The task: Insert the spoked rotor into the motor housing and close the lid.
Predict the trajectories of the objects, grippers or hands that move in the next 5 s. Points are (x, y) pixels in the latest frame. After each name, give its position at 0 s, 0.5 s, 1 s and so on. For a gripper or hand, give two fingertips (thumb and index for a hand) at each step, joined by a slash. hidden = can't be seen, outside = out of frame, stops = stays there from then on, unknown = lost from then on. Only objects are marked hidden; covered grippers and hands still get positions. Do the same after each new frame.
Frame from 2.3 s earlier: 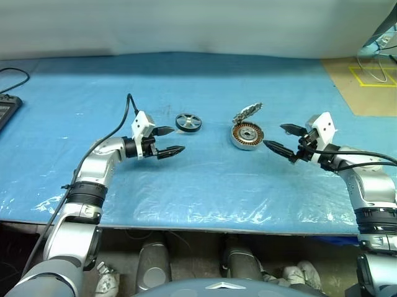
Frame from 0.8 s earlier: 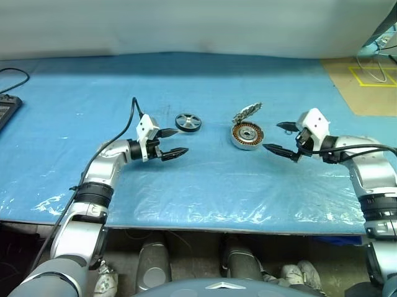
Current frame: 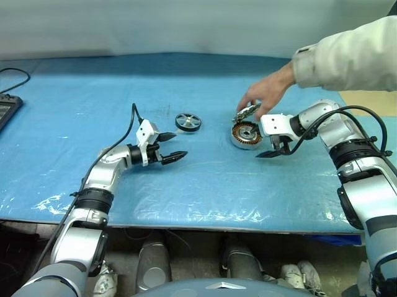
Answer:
motor housing with hinged lid: (247, 130) (225, 114) (219, 110) (218, 110) (218, 110) (218, 110) (218, 110) (219, 111) (221, 114) (225, 117) (224, 125)
left gripper: (176, 135)/(188, 152) (175, 134)/(186, 152) (176, 133)/(188, 150) (175, 132)/(187, 149) (172, 138)/(185, 155) (170, 142)/(184, 159) (166, 144)/(180, 161) (164, 146)/(178, 161) (163, 146)/(177, 161) (164, 144)/(179, 159) (167, 142)/(181, 158)
right gripper: (250, 131)/(256, 157) (244, 127)/(249, 152) (237, 108)/(234, 131) (225, 107)/(218, 129) (219, 113)/(212, 134) (218, 114)/(213, 133) (217, 117)/(213, 132) (217, 120)/(212, 133) (218, 121)/(216, 132) (223, 123)/(221, 134) (223, 130)/(222, 142)
human hand: (256, 118)/(238, 111) (223, 100)/(216, 94) (248, 81)/(237, 68) outside outside outside outside outside outside outside outside

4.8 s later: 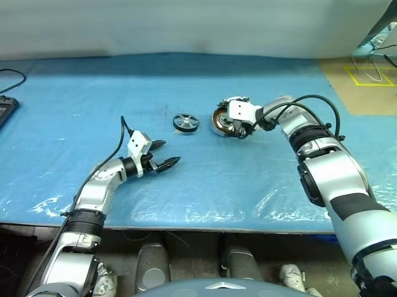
motor housing with hinged lid: (227, 118) (218, 135) (209, 144) (205, 150) (198, 155) stops
small metal ring: hidden hidden hidden hidden hidden (283, 130) (283, 130) (283, 130) (282, 130) (281, 131) (255, 146)
right gripper: (226, 124)/(223, 135) (218, 139)/(221, 153) (209, 147)/(210, 161) (206, 152)/(207, 168) (207, 148)/(207, 173) (229, 140)/(223, 164) (281, 136)/(264, 149) (297, 130)/(277, 137) (288, 128)/(273, 133) (282, 130)/(278, 132) (256, 144)/(254, 147)

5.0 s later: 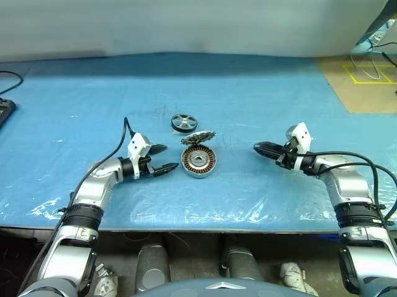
small metal ring: (255, 146) (216, 153) (203, 158) stops
right gripper: (256, 144)/(254, 147) (216, 150)/(215, 157) (203, 155)/(202, 162) (199, 152)/(197, 158) (198, 153)/(197, 160) (198, 152)/(196, 161) (198, 144)/(195, 165) stops

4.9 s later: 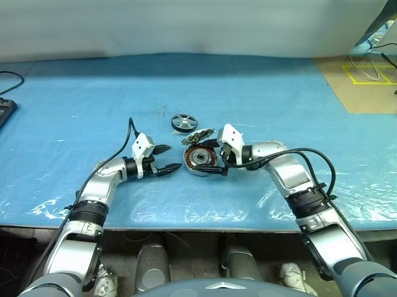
left gripper: (171, 147)/(182, 165) (172, 147)/(183, 164) (172, 147)/(183, 164) (171, 148)/(182, 166) (169, 148)/(180, 165) (169, 147)/(180, 165) (169, 147)/(181, 165) (170, 148)/(181, 166) (172, 148)/(183, 166) (172, 148)/(183, 166) (171, 134)/(180, 147)
right gripper: (198, 144)/(194, 168) (199, 141)/(195, 161) (197, 147)/(196, 154) (198, 152)/(198, 156) (198, 153)/(198, 157) (198, 149)/(198, 154) (198, 152)/(198, 157) (200, 154)/(200, 158) (202, 155)/(202, 158) (198, 157)/(198, 161) (211, 152)/(211, 156)

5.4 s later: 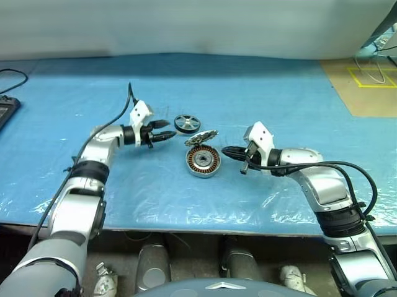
spoked rotor: (187, 124) (189, 124) (190, 124) (190, 124) (189, 126) (188, 127) (187, 128) (186, 129) (179, 130) (171, 140) (172, 150)
left gripper: (170, 123)/(177, 132) (182, 113)/(185, 125) (187, 110)/(183, 118) (195, 110)/(188, 117) (193, 120)/(185, 130) (190, 124)/(184, 131) (186, 129)/(183, 132) (183, 129)/(181, 132) (175, 130)/(174, 134) (167, 142)/(166, 145) (168, 151)/(167, 154)
right gripper: (222, 148)/(221, 152) (224, 151)/(223, 154) (231, 149)/(231, 153) (232, 151)/(231, 154) (232, 152)/(231, 155) (232, 151)/(232, 154) (233, 150)/(232, 153) (236, 148)/(235, 151) (246, 144)/(245, 147) (243, 149)/(243, 152) (244, 150)/(243, 153)

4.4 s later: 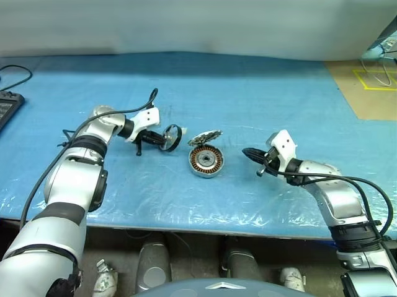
spoked rotor: (171, 138) (171, 148) (171, 153) (177, 154) (174, 152) (175, 166) (184, 164) (195, 156) (202, 151) stops
left gripper: (167, 140)/(166, 143) (168, 149)/(167, 152) (168, 153)/(167, 157) (174, 155)/(173, 159) (170, 153)/(169, 157) (172, 166)/(171, 169) (180, 163)/(179, 166) (190, 155)/(188, 159) (197, 150)/(195, 154) stops
right gripper: (243, 149)/(243, 152) (244, 150)/(243, 152) (244, 150)/(243, 153) (244, 150)/(243, 153) (243, 151)/(242, 153) (243, 150)/(242, 153) (240, 152)/(239, 156) (237, 155)/(236, 158) (233, 158)/(233, 161) (233, 161)/(233, 164) (233, 165)/(233, 168)

